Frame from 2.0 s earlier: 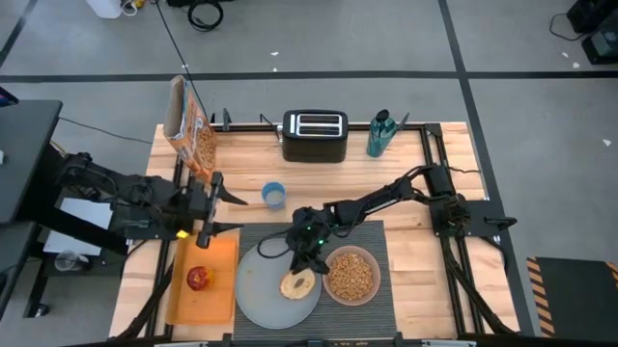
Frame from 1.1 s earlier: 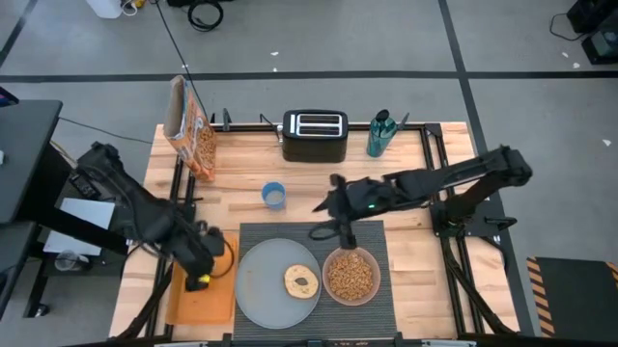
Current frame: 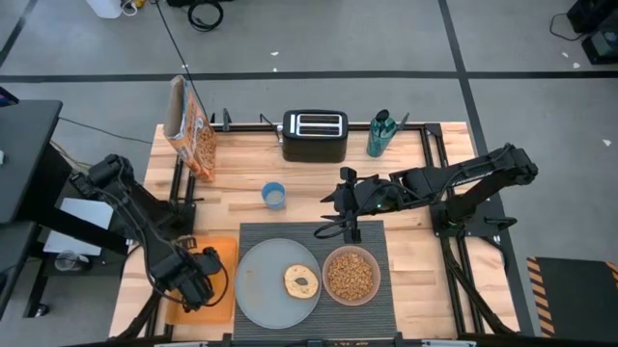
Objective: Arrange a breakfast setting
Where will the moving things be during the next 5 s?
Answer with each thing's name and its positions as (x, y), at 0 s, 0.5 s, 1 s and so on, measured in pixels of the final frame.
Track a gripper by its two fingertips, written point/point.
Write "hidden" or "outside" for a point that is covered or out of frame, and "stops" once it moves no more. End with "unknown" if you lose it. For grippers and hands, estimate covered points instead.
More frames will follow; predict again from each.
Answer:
robot's left gripper: (195, 272)/(196, 282) (192, 275)/(193, 282) (191, 280)/(192, 281) (192, 270)/(192, 271) (232, 263)/(232, 264) (258, 271)/(257, 272) (262, 275)/(262, 276) (256, 280)/(256, 281) stops

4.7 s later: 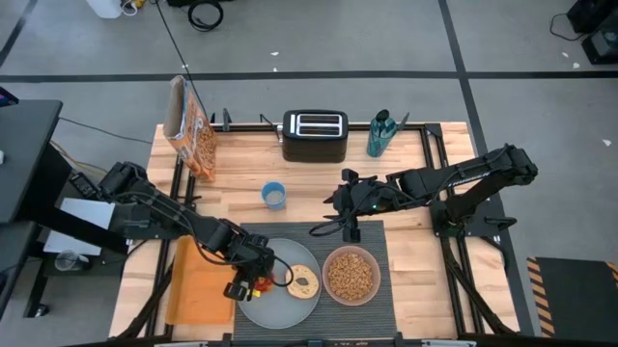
robot's left gripper: (257, 278)/(257, 279) (259, 274)/(258, 279) (268, 268)/(264, 279) (281, 252)/(277, 263) (272, 225)/(270, 236) (262, 205)/(261, 217) (260, 201)/(261, 213) (260, 201)/(260, 214) (257, 202)/(257, 214) (256, 198)/(256, 210) (253, 193)/(253, 205)
robot's right gripper: (324, 217)/(325, 204) (325, 219)/(325, 205) (335, 218)/(336, 205) (383, 243)/(384, 231) (383, 265)/(384, 254) (374, 276)/(375, 265) (373, 281)/(374, 270) (381, 220)/(384, 208) (374, 144)/(378, 133) (373, 122)/(376, 111) (377, 114)/(379, 104)

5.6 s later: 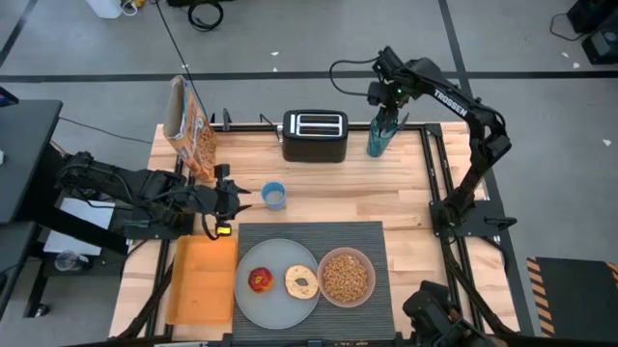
black spoon: (380, 126) (380, 126) (380, 126) (380, 126) (381, 125) (381, 128) (381, 138) (381, 149) (381, 178) (386, 222) (383, 248)
robot's right gripper: (382, 116)/(385, 106) (381, 118)/(382, 112) (384, 118)/(385, 114) (386, 115)/(386, 113) (386, 113)/(387, 112) (391, 114)/(392, 113) (403, 108)/(403, 107) (405, 113)/(405, 111) (395, 156)/(395, 155) (391, 204)/(391, 203) (388, 226)/(388, 226)

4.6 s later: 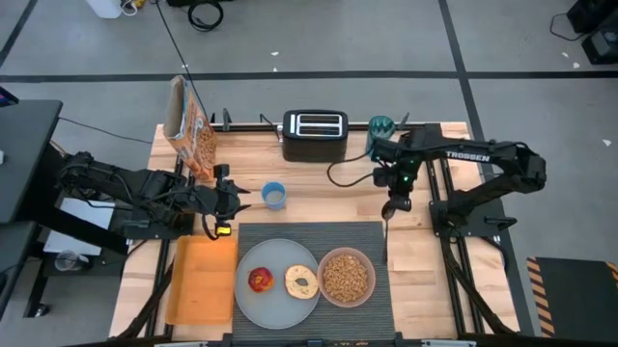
black spoon: (387, 230) (382, 253) (378, 264) (374, 270) stops
robot's left gripper: (250, 193)/(251, 205) (250, 193)/(251, 205) (250, 193)/(250, 205) (250, 194)/(250, 205) (249, 194)/(250, 205) (249, 194)/(250, 205) (258, 201)/(257, 213) (248, 195)/(248, 206) (243, 190)/(244, 200) (241, 189)/(242, 199) (241, 188)/(242, 194)
robot's right gripper: (392, 208)/(392, 207) (387, 230)/(387, 229) (383, 240)/(383, 240) (379, 247)/(380, 247) (374, 250)/(374, 248) (374, 239)/(375, 234) (358, 205)/(357, 198) (360, 180)/(360, 172) (372, 169)/(373, 161) (381, 164)/(381, 162) (386, 154)/(386, 153)

